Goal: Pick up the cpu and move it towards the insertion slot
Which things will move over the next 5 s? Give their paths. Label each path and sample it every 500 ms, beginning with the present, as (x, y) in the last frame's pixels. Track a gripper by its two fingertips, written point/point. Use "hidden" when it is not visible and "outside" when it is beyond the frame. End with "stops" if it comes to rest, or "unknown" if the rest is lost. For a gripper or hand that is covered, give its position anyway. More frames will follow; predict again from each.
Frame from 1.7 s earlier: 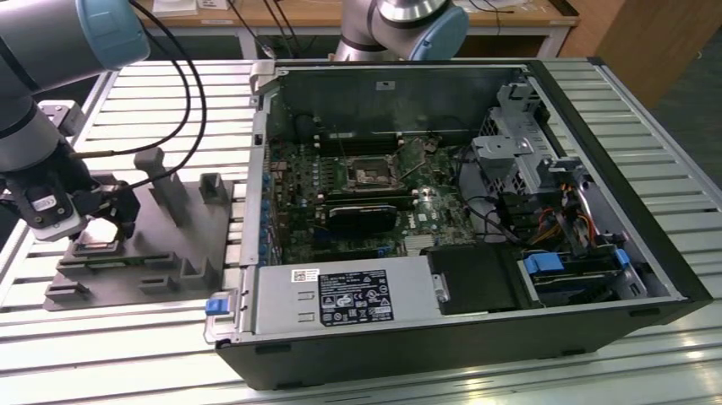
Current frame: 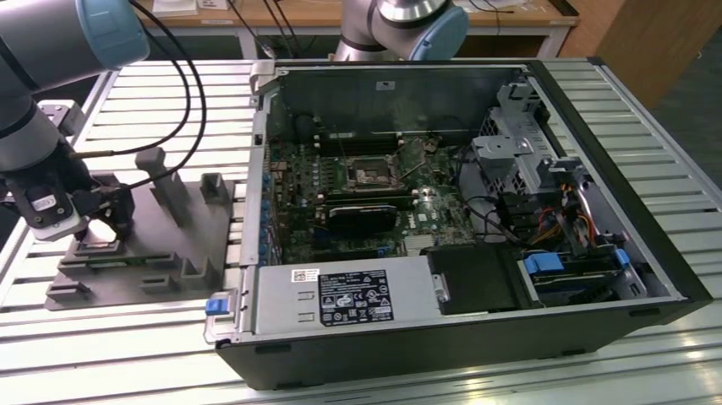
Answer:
square silver CPU: (100, 232) (99, 230) (98, 229) (96, 228) (94, 225) (91, 222) (90, 221) (88, 220) (86, 218) (84, 215) (82, 213)
gripper: (125, 235)/(89, 236) (124, 235)/(90, 236) (122, 234)/(89, 235) (120, 231)/(87, 232) (117, 228)/(84, 228) (116, 226)/(82, 226) (115, 225)/(81, 226) (113, 223)/(79, 224) (112, 222)/(78, 222) (110, 219)/(75, 220) (108, 217)/(73, 218)

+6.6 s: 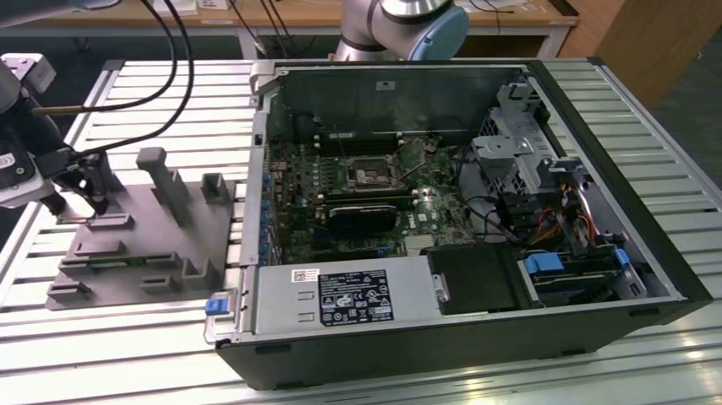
square silver CPU: (77, 207) (74, 204) (72, 201) (70, 199) (68, 196) (65, 193) (63, 191) (60, 188) (57, 185) (54, 181) (51, 178)
gripper: (102, 211)/(67, 211) (101, 209)/(65, 209) (98, 206)/(62, 206) (96, 203)/(60, 204) (94, 200)/(57, 201) (92, 198)/(55, 198) (90, 195)/(52, 195) (88, 192)/(50, 193) (85, 189)/(47, 189) (83, 186)/(44, 186) (80, 182)/(41, 182)

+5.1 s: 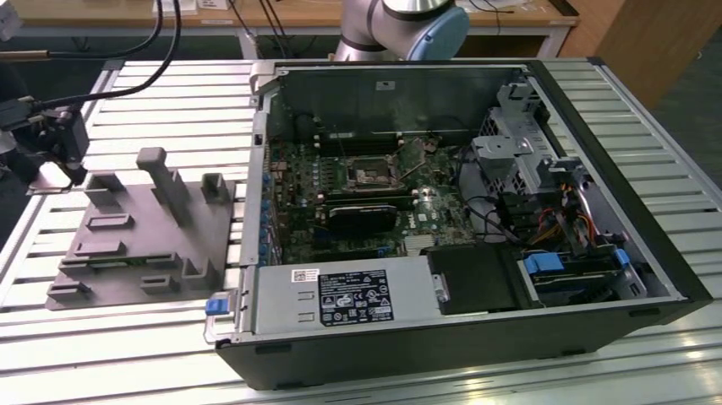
square silver CPU: (51, 178) (47, 174) (43, 170) (39, 165) (35, 161) (31, 156) (27, 150) (23, 144) (21, 140) (20, 136) (20, 133)
gripper: (80, 181)/(40, 182) (77, 177)/(37, 178) (74, 173)/(33, 174) (71, 169)/(30, 169) (67, 164)/(26, 165) (64, 160)/(22, 160) (60, 155)/(18, 155) (56, 149)/(13, 149) (52, 143)/(8, 143) (50, 138)/(5, 138) (55, 137)/(10, 137)

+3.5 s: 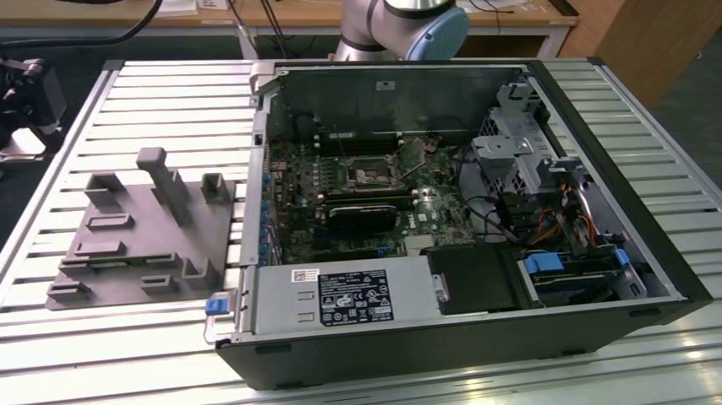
square silver CPU: (23, 144) (21, 140) (20, 136) (20, 133) (23, 131) (24, 128) (22, 123) (21, 119) (24, 116) (27, 113) (30, 111)
gripper: (56, 149)/(13, 149) (52, 143)/(8, 143) (50, 138)/(5, 138) (55, 137)/(10, 137) (59, 136)/(15, 136) (60, 133)/(15, 134) (56, 127)/(10, 127) (57, 123)/(11, 123) (59, 121)/(13, 121) (62, 118)/(16, 118) (64, 116)/(18, 116)

